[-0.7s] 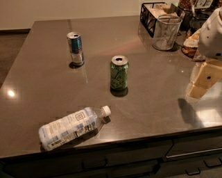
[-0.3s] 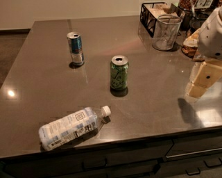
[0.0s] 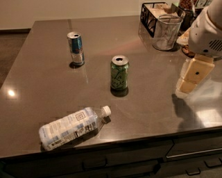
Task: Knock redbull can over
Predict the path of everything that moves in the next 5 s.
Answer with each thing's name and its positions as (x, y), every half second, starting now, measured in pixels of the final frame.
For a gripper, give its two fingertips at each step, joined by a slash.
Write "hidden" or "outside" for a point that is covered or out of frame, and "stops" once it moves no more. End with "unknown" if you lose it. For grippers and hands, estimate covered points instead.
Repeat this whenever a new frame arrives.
robot gripper with tan fingers: (180, 95)/(178, 41) (162, 88)/(165, 39) (144, 78)/(151, 34) (125, 68)/(137, 28) (108, 59)/(123, 23) (93, 56)/(109, 22) (80, 54)/(97, 23) (69, 54)/(86, 25) (63, 55)/(78, 28) (61, 53)/(72, 35) (64, 50)/(70, 39)

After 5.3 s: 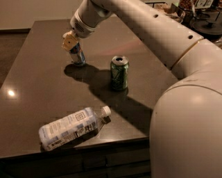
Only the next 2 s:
blue and silver Red Bull can: (75, 49) (79, 50) (84, 53) (86, 58) (88, 63)
robot gripper with tan fingers: (65, 49)/(71, 39) (69, 51)/(74, 41) (74, 56)/(77, 46) (76, 63)/(78, 52) (78, 70)/(80, 58)

